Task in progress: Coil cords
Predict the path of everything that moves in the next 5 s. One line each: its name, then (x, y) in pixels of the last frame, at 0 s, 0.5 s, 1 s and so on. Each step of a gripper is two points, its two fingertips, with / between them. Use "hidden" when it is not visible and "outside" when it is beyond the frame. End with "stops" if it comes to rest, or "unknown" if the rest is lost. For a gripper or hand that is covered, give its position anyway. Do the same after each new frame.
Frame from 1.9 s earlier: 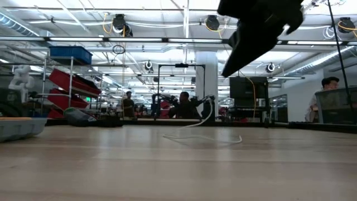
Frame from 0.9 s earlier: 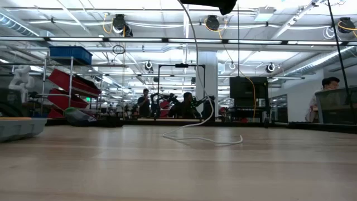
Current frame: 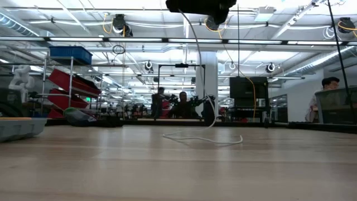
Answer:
white cord: (201, 107) (200, 104) (190, 102) (184, 98) (181, 97) (190, 101) (204, 108) (219, 110) (221, 112) (211, 112) (197, 109)
right gripper: (166, 2)/(170, 11) outside outside outside outside (174, 0)/(194, 0) (186, 9)/(197, 14) (214, 19)/(215, 29) (238, 16)/(234, 30) outside outside

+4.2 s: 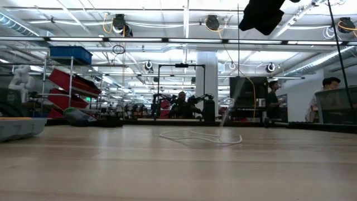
white cord: (219, 114) (205, 111) (198, 109) (198, 109) (196, 109) (197, 107) (198, 105) (196, 104) (190, 105) (186, 107) (196, 111)
right gripper: (244, 12)/(239, 28) outside outside (157, 0)/(159, 4) (157, 0)/(161, 6) outside outside outside outside (166, 7)/(171, 7) (174, 39)/(179, 44)

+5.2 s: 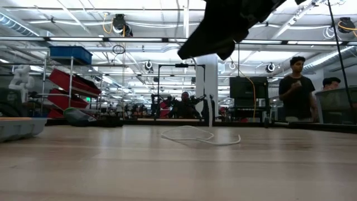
white cord: (200, 113) (205, 109) (163, 109) (164, 109) (164, 109) (166, 109) (168, 108) (170, 108) (166, 109) (161, 112) (170, 113)
right gripper: (178, 52)/(182, 59) (208, 2)/(209, 12) outside outside outside outside outside outside outside (179, 10)/(182, 13) (181, 25)/(185, 32)

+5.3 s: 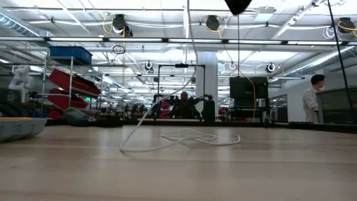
white cord: (172, 113) (172, 113) (172, 113) (172, 113) (173, 113) (174, 113) (177, 113) (188, 117) (190, 118) stops

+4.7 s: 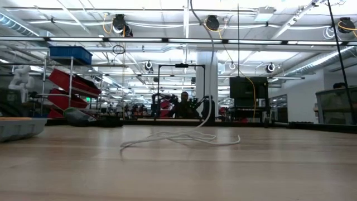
white cord: (190, 118) (191, 118) (191, 117) (184, 112) (186, 113) (198, 119) (203, 121) (211, 121) (214, 120) (216, 119) (218, 119)
right gripper: outside outside outside outside outside (168, 0)/(170, 1) (183, 5)/(186, 10) outside outside outside outside

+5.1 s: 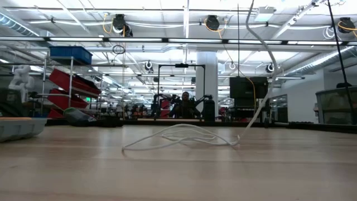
white cord: (219, 119) (216, 119) (220, 119) (213, 118) (212, 119) (218, 119) (237, 121) (246, 122) (212, 125) (157, 127) (159, 127)

